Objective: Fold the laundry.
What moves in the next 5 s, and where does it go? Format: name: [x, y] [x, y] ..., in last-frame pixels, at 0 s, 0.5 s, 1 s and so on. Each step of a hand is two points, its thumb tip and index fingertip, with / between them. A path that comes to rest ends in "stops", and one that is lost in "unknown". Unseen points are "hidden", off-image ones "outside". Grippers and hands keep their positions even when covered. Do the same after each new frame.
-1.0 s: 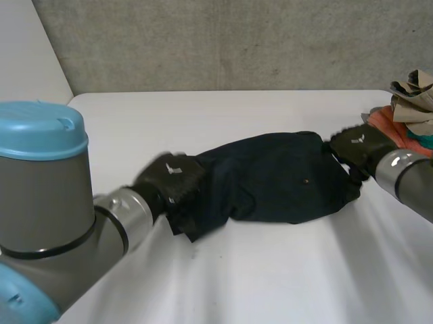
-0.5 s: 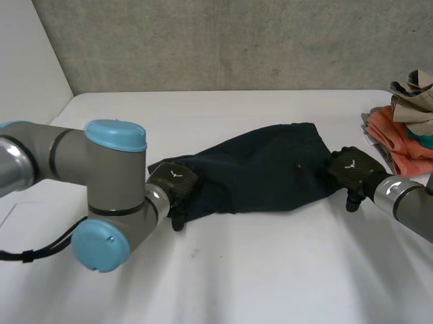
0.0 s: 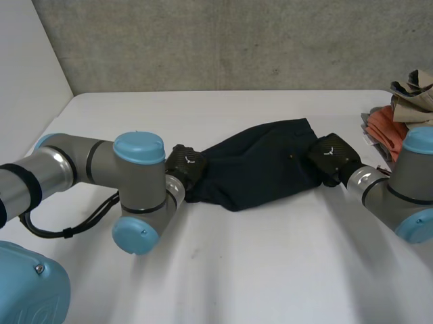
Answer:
dark shorts: [253, 167] [264, 133] [250, 155] [222, 74] [221, 156] [224, 183] [228, 185] [233, 195] [237, 187] [248, 172] [248, 192]
left robot hand: [193, 191]/[202, 170] [161, 106]/[172, 83] [156, 112]/[169, 92] [149, 95]/[157, 75] [153, 187]/[164, 160] [157, 221]/[174, 191] [154, 214]/[168, 187] [164, 259]/[176, 229] [158, 207]/[170, 181] [127, 87]/[138, 64] [146, 79]/[151, 24]
right robot hand: [325, 182]/[311, 163] [373, 78]/[356, 60] [337, 99]/[324, 82] [311, 102]/[301, 81] [306, 179]/[293, 158] [312, 201]/[298, 179] [328, 180]/[313, 160] [335, 182]/[320, 164] [337, 154]/[323, 134] [343, 75]/[329, 55] [320, 103]/[310, 54]

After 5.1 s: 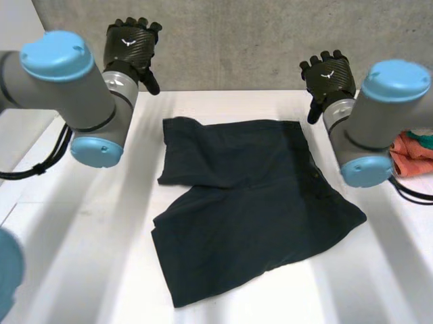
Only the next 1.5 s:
left robot hand: [156, 92]/[159, 26] [172, 285]/[185, 232] [178, 306]/[192, 271] [175, 306]/[192, 275]
right robot hand: [311, 122]/[302, 64] [354, 218]/[327, 178] [350, 225]/[328, 200] [352, 228]/[332, 206]

